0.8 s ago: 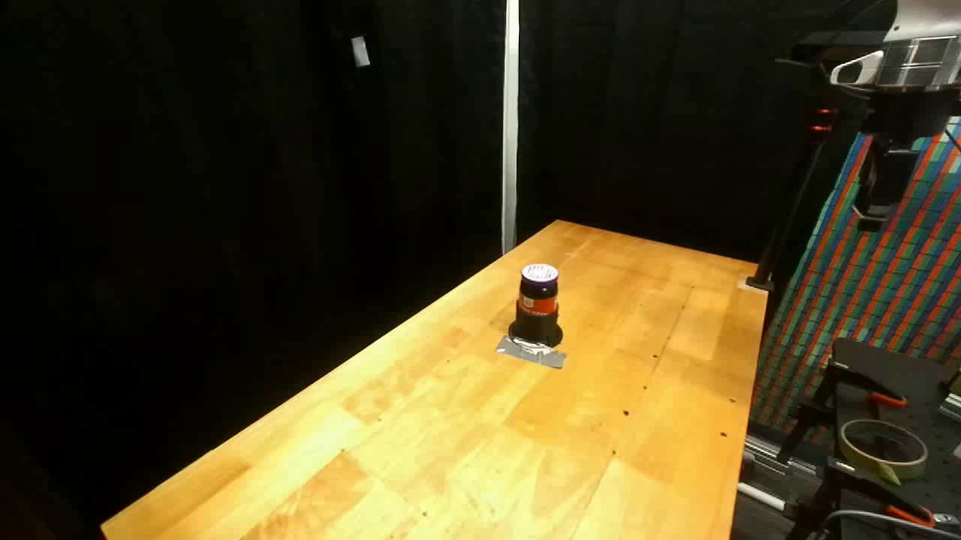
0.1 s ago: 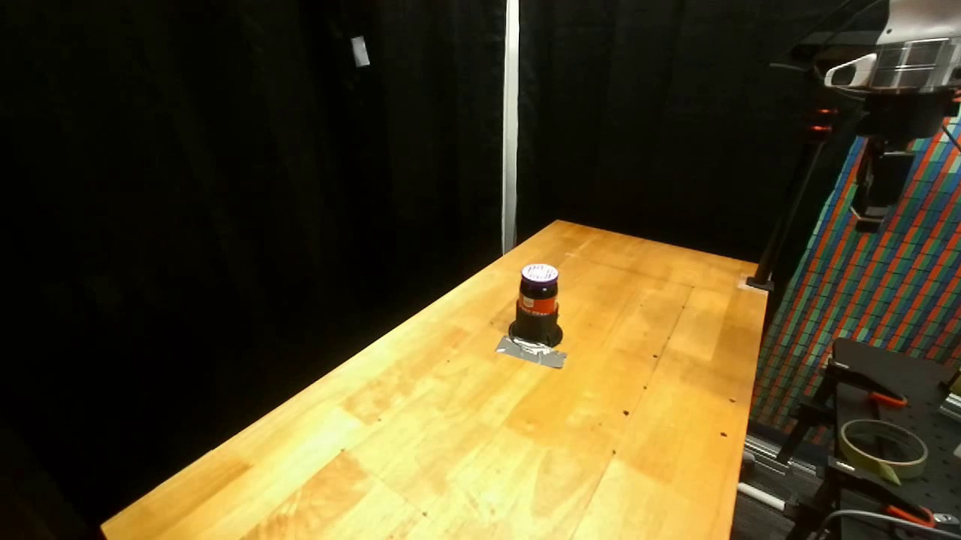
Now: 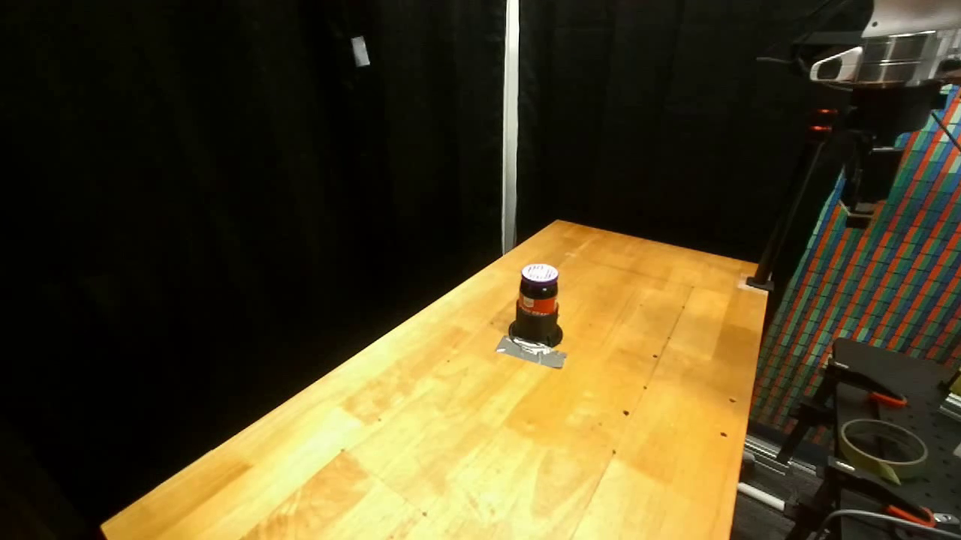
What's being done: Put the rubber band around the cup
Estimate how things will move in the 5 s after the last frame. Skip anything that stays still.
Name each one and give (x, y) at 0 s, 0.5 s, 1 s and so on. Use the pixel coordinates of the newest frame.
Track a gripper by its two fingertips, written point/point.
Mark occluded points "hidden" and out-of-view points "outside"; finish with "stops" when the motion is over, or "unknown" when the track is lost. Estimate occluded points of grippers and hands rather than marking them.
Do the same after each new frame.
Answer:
thin rubber band: (853, 218) (763, 219) (642, 229) (565, 244) (540, 256) (532, 268) (535, 275) (545, 281) (550, 284) stops
gripper: (847, 205)/(854, 226) (763, 204)/(777, 234) (641, 209)/(633, 239) (565, 229)/(549, 254) (549, 249)/(531, 273) (542, 256)/(523, 280) (542, 265)/(525, 290) (560, 273)/(544, 297) (574, 277)/(559, 302) (577, 295)/(568, 308) (576, 294)/(575, 295)

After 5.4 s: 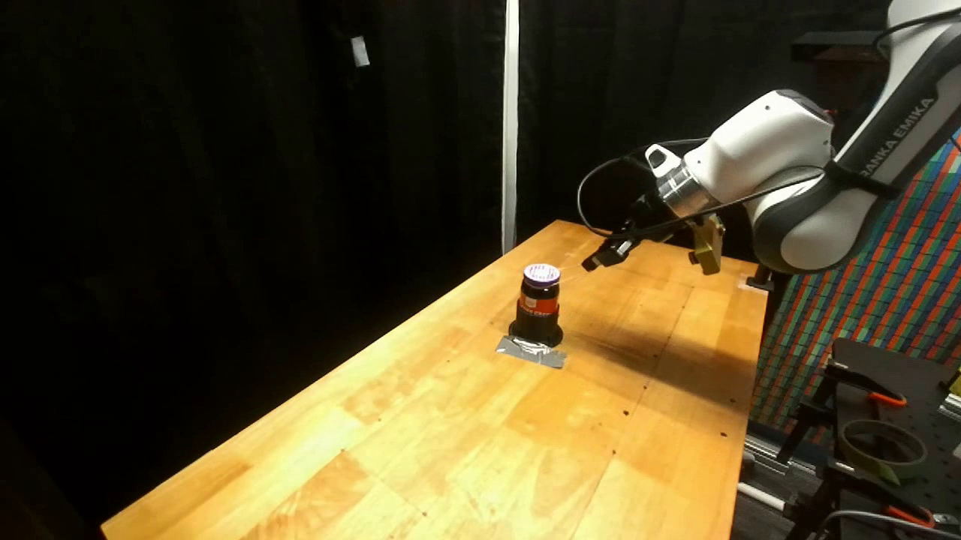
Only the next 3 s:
gripper: (586, 268)/(584, 270) (590, 295)/(590, 298) (587, 306)/(587, 309) (569, 295)/(569, 297) (563, 284)/(560, 302) (563, 269)/(555, 298) (549, 269)/(540, 290)

